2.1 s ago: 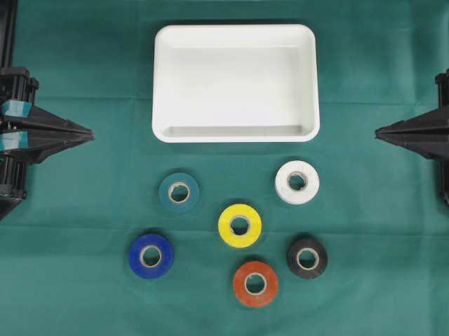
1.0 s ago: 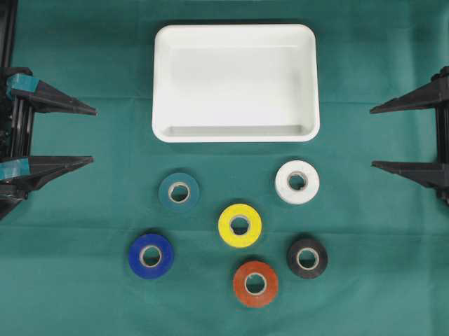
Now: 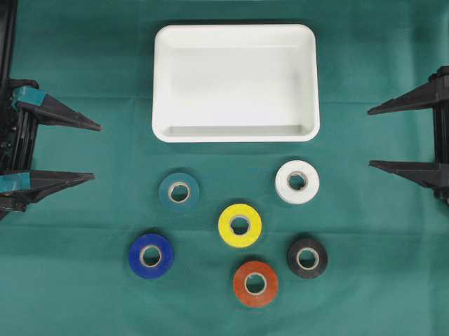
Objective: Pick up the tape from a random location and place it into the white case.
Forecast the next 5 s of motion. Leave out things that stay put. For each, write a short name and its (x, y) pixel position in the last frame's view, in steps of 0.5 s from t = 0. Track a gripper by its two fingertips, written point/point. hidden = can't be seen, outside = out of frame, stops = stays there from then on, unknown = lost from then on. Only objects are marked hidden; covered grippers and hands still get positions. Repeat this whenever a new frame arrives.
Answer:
left gripper: (101, 128)/(95, 176) (135, 122)/(132, 169) (164, 119)/(163, 165) (170, 124)/(170, 169) (176, 132)/(176, 175) (177, 134)/(177, 176) (177, 134)/(177, 176) (177, 135)/(177, 177) (180, 145)/(180, 183) (184, 156)/(182, 190) (184, 161)/(183, 193)
right gripper: (367, 113)/(369, 163) (365, 114)/(367, 164) (364, 114)/(366, 164) (364, 114)/(366, 164) (362, 115)/(364, 165) (361, 116)/(363, 165) (360, 116)/(362, 166) (360, 116)/(362, 166) (359, 117)/(361, 166) (357, 118)/(359, 167) (355, 119)/(357, 168)

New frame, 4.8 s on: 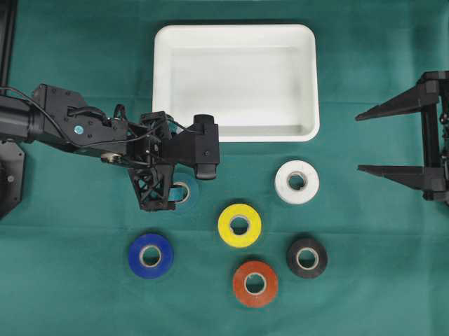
teal tape roll: (179, 192) (179, 192) (179, 192) (176, 189) (168, 185) (160, 181) (154, 180) (151, 180) (151, 180) (153, 166) (150, 109)
left gripper: (184, 159)/(182, 192) (184, 163)/(183, 195) (183, 167)/(182, 188) (179, 168)/(178, 181) (171, 162)/(170, 177) (164, 156)/(163, 172) (159, 152)/(157, 170) (157, 152)/(155, 169) (156, 152)/(155, 169) (157, 138)/(156, 155) (150, 81)/(153, 98)

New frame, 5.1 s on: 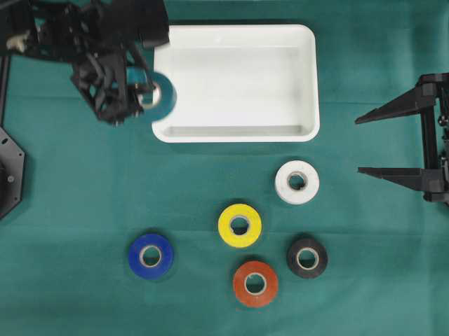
teal tape roll: (149, 95) (158, 77) (201, 78) (230, 72) (232, 72) (232, 72) (232, 72) (231, 79) (228, 86) (231, 91) (232, 90)
left gripper: (148, 68)/(152, 85) (155, 51)/(160, 68) (198, 52)/(203, 68) (226, 47)/(232, 62) (229, 48)/(234, 62) (229, 48)/(234, 63) (229, 48)/(234, 63) (228, 56)/(233, 70) (225, 65)/(231, 77) (228, 70)/(234, 82) (228, 66)/(234, 80)

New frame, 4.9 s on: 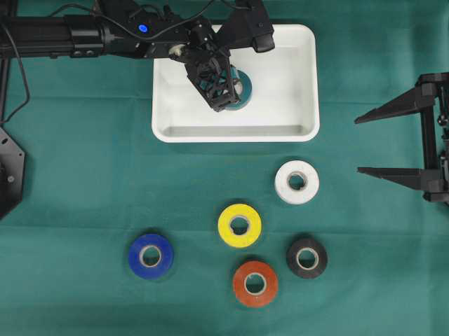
teal tape roll: (232, 89) (233, 92) (234, 96) stops
left gripper: (229, 69)/(234, 81) (224, 56)/(233, 78) (218, 42)/(232, 74) (213, 40)/(227, 80) (228, 107)/(232, 149) (214, 114)/(216, 157) (169, 103)/(171, 149) (112, 96)/(114, 146) (85, 112)/(86, 158) (81, 117)/(82, 161) (81, 117)/(82, 161)

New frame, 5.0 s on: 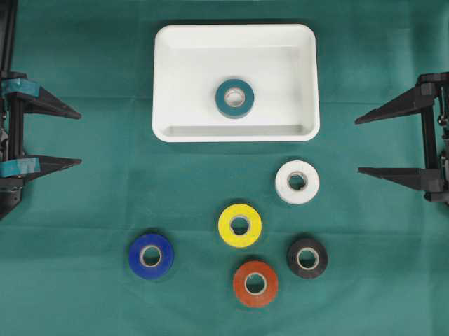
right gripper: (355, 122)/(358, 170) (361, 173)/(374, 221) (366, 209)/(386, 254) (334, 229)/(353, 274) (285, 255)/(306, 299) (263, 275)/(286, 318) (261, 275)/(283, 317) stops

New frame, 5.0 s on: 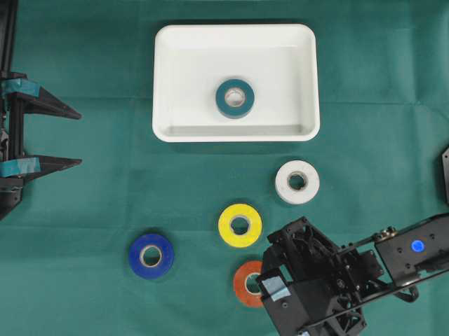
red tape roll: (255, 284) (255, 284) (255, 284) (255, 284) (256, 282) (257, 277) (257, 277) (260, 279) (270, 277) (277, 274) (278, 274)
right gripper: (261, 276)/(282, 315) (259, 279)/(277, 313) (257, 281)/(273, 312) (256, 284)/(271, 312) (258, 286)/(270, 308) (260, 284)/(268, 299) (261, 285)/(268, 299) (264, 288)/(271, 303) (275, 287)/(283, 304) (282, 285)/(290, 303) (282, 285)/(290, 302)

